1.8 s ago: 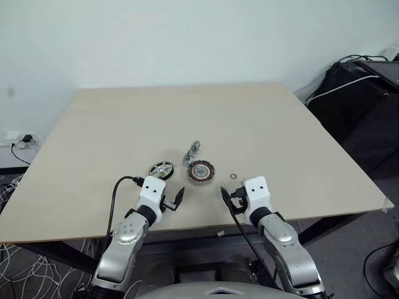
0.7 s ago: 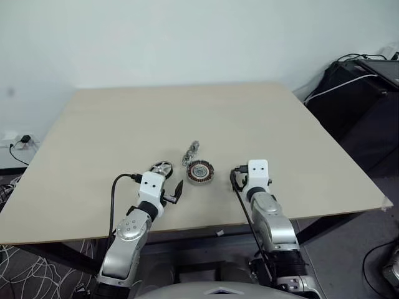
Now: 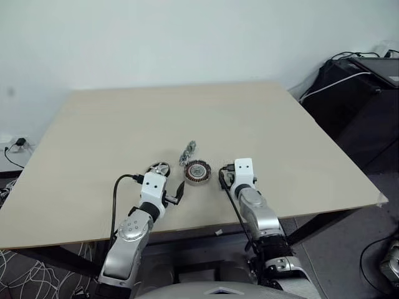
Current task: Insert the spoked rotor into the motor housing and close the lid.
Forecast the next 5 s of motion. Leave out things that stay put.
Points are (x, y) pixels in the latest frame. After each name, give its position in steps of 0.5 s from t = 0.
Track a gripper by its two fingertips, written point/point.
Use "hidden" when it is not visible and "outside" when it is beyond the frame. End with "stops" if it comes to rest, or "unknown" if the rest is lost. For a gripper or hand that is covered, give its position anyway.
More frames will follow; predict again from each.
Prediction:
right gripper: (222, 171)/(241, 172) (220, 172)/(239, 172) (225, 175)/(234, 175) (212, 166)/(218, 166) (201, 166)/(206, 166) (191, 169)/(196, 169) stops

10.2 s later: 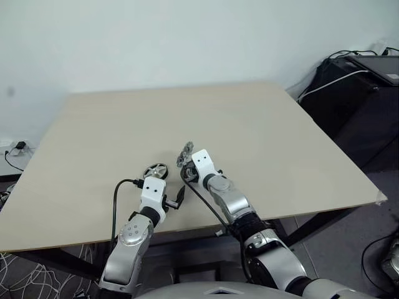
left gripper: (185, 185)/(163, 183) (185, 185)/(163, 183) (186, 184)/(163, 181) (179, 190)/(156, 187) (182, 191)/(159, 188) (182, 191)/(160, 188) (179, 188)/(157, 187) (164, 182)/(150, 188) (161, 175)/(158, 179) (159, 172)/(156, 176) (158, 168)/(155, 174)
right gripper: (188, 170)/(194, 169) (196, 173)/(201, 173) (191, 166)/(197, 165) (191, 169)/(196, 169) (186, 171)/(192, 171) (190, 167)/(196, 166) (196, 169)/(203, 168) (218, 173)/(227, 173) (214, 175)/(223, 175) stops

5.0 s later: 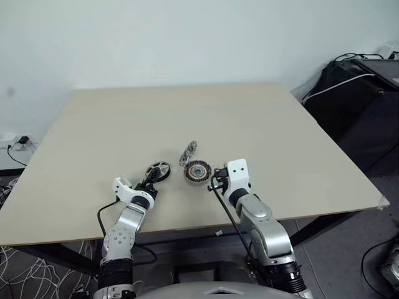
spoked rotor: (158, 172) (167, 166) (178, 158) (199, 158) (198, 163) (198, 165) (198, 163) (199, 168) stops
left gripper: (158, 168)/(155, 174) (162, 163)/(160, 169) (168, 160)/(167, 165) (185, 162)/(186, 166) (187, 164)/(187, 169) (186, 165)/(188, 169) (186, 162)/(188, 167) (188, 167)/(189, 171) (192, 164)/(191, 169) (189, 167)/(192, 184) (187, 170)/(193, 201)
right gripper: (214, 175)/(223, 175) (214, 176)/(222, 176) (214, 176)/(222, 176) (213, 177)/(221, 177) (214, 177)/(222, 177) (216, 176)/(224, 176) (217, 176)/(225, 176) (217, 177)/(225, 177) (217, 177)/(225, 177) (213, 174)/(221, 174) (208, 171)/(215, 169)

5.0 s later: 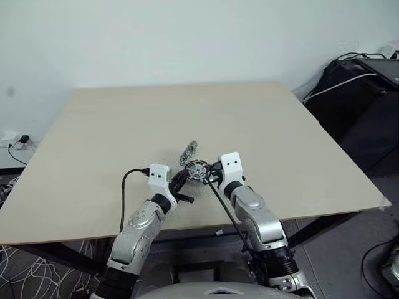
spoked rotor: (198, 171) (196, 171) (195, 171) (195, 171) (196, 171) (196, 171) (196, 171) (198, 170) (204, 172) (212, 174) (212, 176)
motor housing with copper coils: (198, 173) (196, 173) (195, 173) (195, 173) (196, 173) (196, 173) (196, 173) (198, 172) (204, 174) (212, 176) (211, 179)
grey metal housing lid: (189, 153) (187, 153) (186, 153) (186, 153) (187, 153) (187, 153) (187, 153) (195, 153) (210, 154) (230, 158) (231, 164)
left gripper: (187, 170)/(193, 201) (191, 186)/(190, 222) (192, 192)/(189, 227) (196, 191)/(193, 226) (193, 195)/(190, 230) (191, 197)/(189, 233) (190, 196)/(188, 232) (190, 194)/(190, 230) (192, 194)/(191, 229) stops
right gripper: (208, 171)/(215, 169) (196, 169)/(202, 167) (194, 171)/(199, 168) (198, 174)/(202, 168) (198, 176)/(200, 169) (197, 177)/(199, 169) (195, 177)/(197, 168) (201, 183)/(197, 159) (203, 180)/(206, 160) (206, 177)/(217, 161) (203, 178)/(214, 165)

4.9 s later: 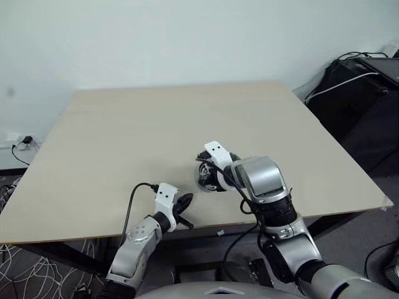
spoked rotor: (211, 176) (219, 178) (203, 179) (200, 183) (199, 183) (199, 183) (199, 183) (201, 183) (201, 183) (198, 183) (195, 184)
motor housing with copper coils: (209, 178) (218, 181) (203, 183) (200, 185) (200, 185) (199, 185) (199, 185) (201, 185) (201, 185) (198, 185) (195, 186)
grey metal housing lid: (229, 163) (238, 168) (219, 166) hidden hidden (212, 165) (212, 165) (213, 165) (213, 166) (212, 169) (209, 171)
right gripper: (202, 177)/(213, 164) (207, 181)/(217, 170) (190, 181)/(197, 173) (186, 185)/(191, 179) (185, 165)/(188, 163) (201, 135)/(205, 136) (233, 138)/(241, 136) (223, 169)/(229, 167) (217, 185)/(222, 179) (213, 189)/(217, 185) (209, 189)/(213, 188)

